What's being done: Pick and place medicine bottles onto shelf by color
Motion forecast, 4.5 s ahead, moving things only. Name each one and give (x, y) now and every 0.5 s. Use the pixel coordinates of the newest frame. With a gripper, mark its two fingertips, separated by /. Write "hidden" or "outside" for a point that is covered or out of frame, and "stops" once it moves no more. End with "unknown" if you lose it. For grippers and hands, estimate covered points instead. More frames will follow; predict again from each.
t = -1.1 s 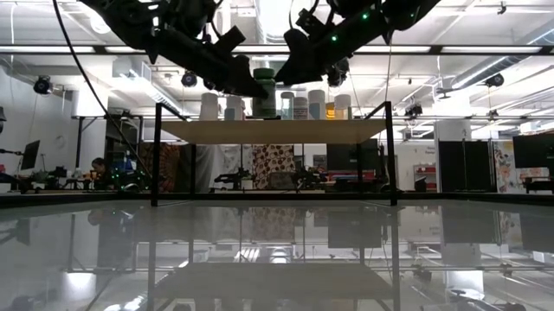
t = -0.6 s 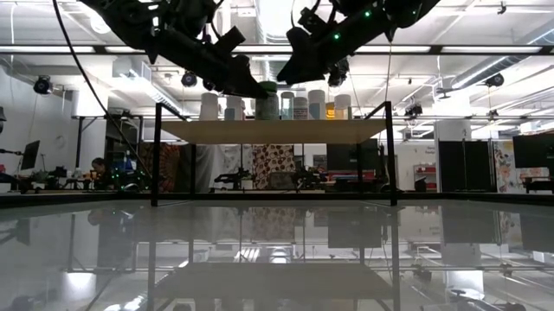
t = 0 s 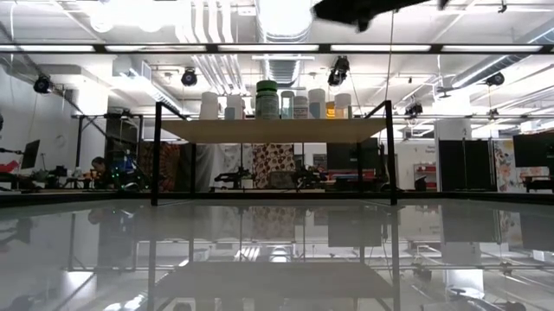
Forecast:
robot's left gripper: outside outside outside (113, 9)/(112, 9) stops
robot's right gripper: (305, 22)/(307, 27) outside/(379, 2) (433, 4)/(430, 7) (449, 27)/(444, 29) (442, 63)/(436, 65) stops

